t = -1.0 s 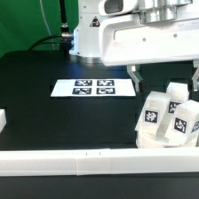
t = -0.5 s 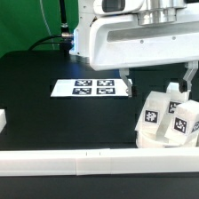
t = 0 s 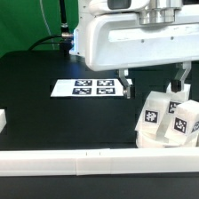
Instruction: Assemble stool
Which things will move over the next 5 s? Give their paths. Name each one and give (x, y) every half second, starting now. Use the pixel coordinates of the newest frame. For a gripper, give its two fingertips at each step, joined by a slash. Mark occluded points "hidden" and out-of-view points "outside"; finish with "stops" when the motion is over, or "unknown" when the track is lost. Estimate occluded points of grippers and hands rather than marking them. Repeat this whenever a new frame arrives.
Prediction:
gripper: (134, 96)/(172, 91) (136, 95)/(173, 88) (136, 96)/(173, 89) (136, 100)/(164, 88) (142, 102)/(158, 88) (147, 105)/(160, 89) (146, 111)/(158, 95) (148, 107)/(154, 99) (146, 107)/(156, 99) (141, 104)/(159, 101) (143, 102)/(164, 103)

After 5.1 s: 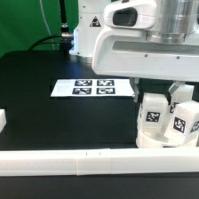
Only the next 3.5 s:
white tagged stool leg: (152, 116) (150, 115) (147, 115) (146, 115) (145, 114) (144, 113) stops
white tagged stool leg: (177, 106) (177, 106) (178, 106) (178, 106) (178, 106) (180, 107) (182, 107) (182, 107)
white tagged stool leg: (184, 123) (184, 124) (184, 124) (184, 125) (184, 125) (182, 126) (181, 126) (181, 126)
gripper: (143, 102)/(164, 103) (143, 100)/(163, 104) (142, 101)/(158, 107) (144, 101)/(154, 108) (146, 102)/(148, 109) (150, 100)/(145, 108) (152, 99)/(145, 109) (163, 72)/(153, 83)

